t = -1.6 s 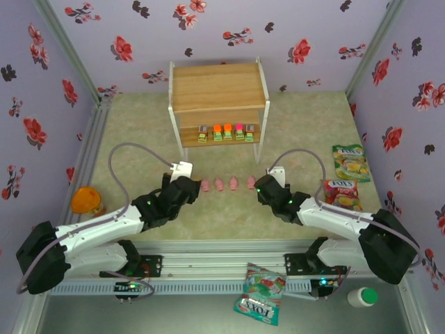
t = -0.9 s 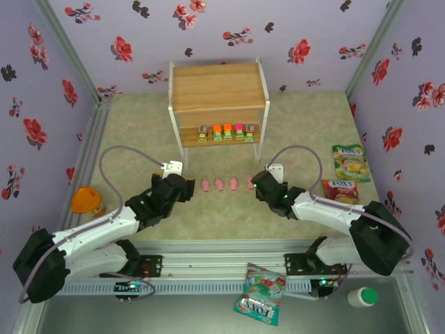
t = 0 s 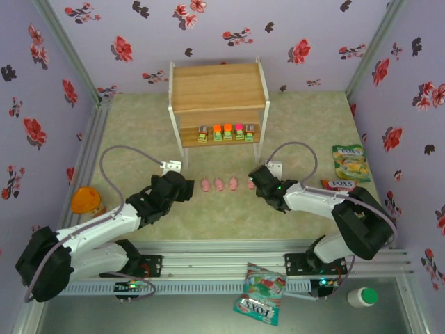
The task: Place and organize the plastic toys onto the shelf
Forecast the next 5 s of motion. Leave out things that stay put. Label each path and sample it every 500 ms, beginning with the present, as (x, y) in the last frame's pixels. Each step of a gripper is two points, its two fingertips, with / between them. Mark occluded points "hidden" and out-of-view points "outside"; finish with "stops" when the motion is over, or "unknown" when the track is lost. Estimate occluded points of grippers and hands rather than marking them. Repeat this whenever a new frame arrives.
robot's left gripper: (165, 177)/(188, 180) (165, 177)/(188, 181) (165, 177)/(188, 180) (165, 177)/(188, 180) (165, 178)/(188, 181) (165, 178)/(188, 181) (165, 178)/(188, 181) (167, 179)/(189, 182) (172, 181)/(194, 185) (176, 181)/(198, 186) (176, 182)/(198, 186)
robot's right gripper: (264, 184)/(276, 185) (264, 185)/(276, 186) (263, 182)/(274, 183) (264, 182)/(274, 183) (264, 183)/(274, 184) (265, 183)/(273, 184) (266, 182)/(272, 182) (270, 177)/(276, 178) (267, 162)/(274, 163) (261, 139)/(268, 139) (247, 110)/(255, 108)

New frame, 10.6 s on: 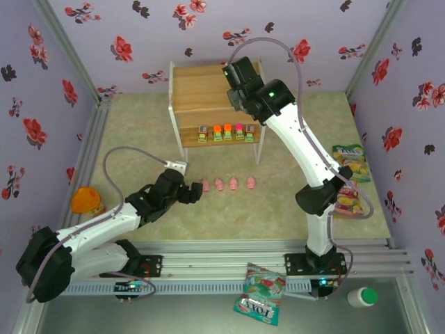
robot's left gripper: (176, 180)/(198, 184) (176, 180)/(198, 184) (176, 180)/(198, 184) (176, 180)/(198, 184) (176, 180)/(198, 184) (176, 181)/(198, 186) (179, 183)/(201, 188) (187, 183)/(208, 186) (192, 183)/(211, 185) stops
robot's right gripper: (240, 95)/(251, 91) (243, 95)/(254, 91) (245, 96)/(256, 92) (244, 96)/(259, 91) (245, 94)/(261, 89) (253, 120)/(269, 114) (257, 156)/(272, 153) (256, 173)/(269, 170) (256, 180)/(267, 178) (259, 183)/(270, 182) (258, 183)/(268, 182)

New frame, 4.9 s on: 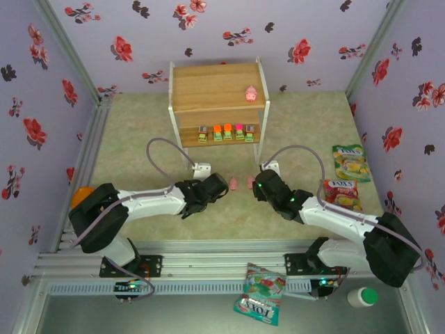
robot's right gripper: (258, 183)/(269, 181) (257, 186)/(267, 185) (250, 179)/(260, 178) (247, 183)/(257, 182) (246, 181)/(258, 181) (247, 184)/(259, 184) (247, 185)/(258, 185) (248, 185)/(257, 185) (249, 184)/(256, 184) (250, 182)/(257, 182) (252, 171)/(258, 170)

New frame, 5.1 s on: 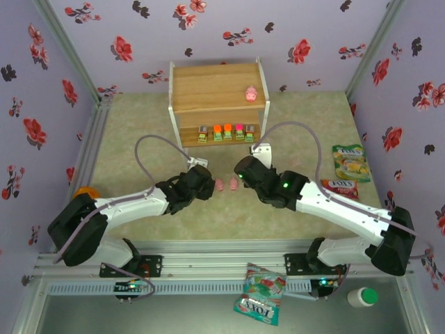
robot's right gripper: (251, 167)/(257, 167) (246, 150)/(254, 150) (235, 127)/(242, 126) (232, 101)/(240, 100) (233, 95)/(240, 94) (233, 97)/(241, 97) (235, 97)/(242, 97) (236, 97)/(244, 96) stops

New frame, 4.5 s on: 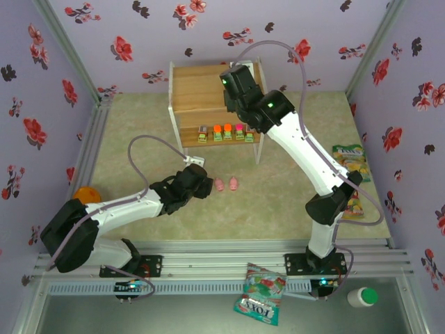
robot's left gripper: (190, 176)/(207, 180) (190, 176)/(207, 180) (190, 176)/(207, 180) (190, 176)/(207, 180) (190, 176)/(207, 180) (190, 176)/(207, 180) (190, 177)/(207, 181) (191, 185)/(208, 187) (195, 184)/(212, 186) stops
robot's right gripper: (236, 94)/(245, 93) (236, 94)/(245, 93) (236, 98)/(245, 97) (235, 97)/(247, 96) (232, 94)/(245, 93) (227, 103)/(241, 99) (242, 135)/(253, 132) (251, 170)/(261, 166) (263, 176)/(272, 174) stops

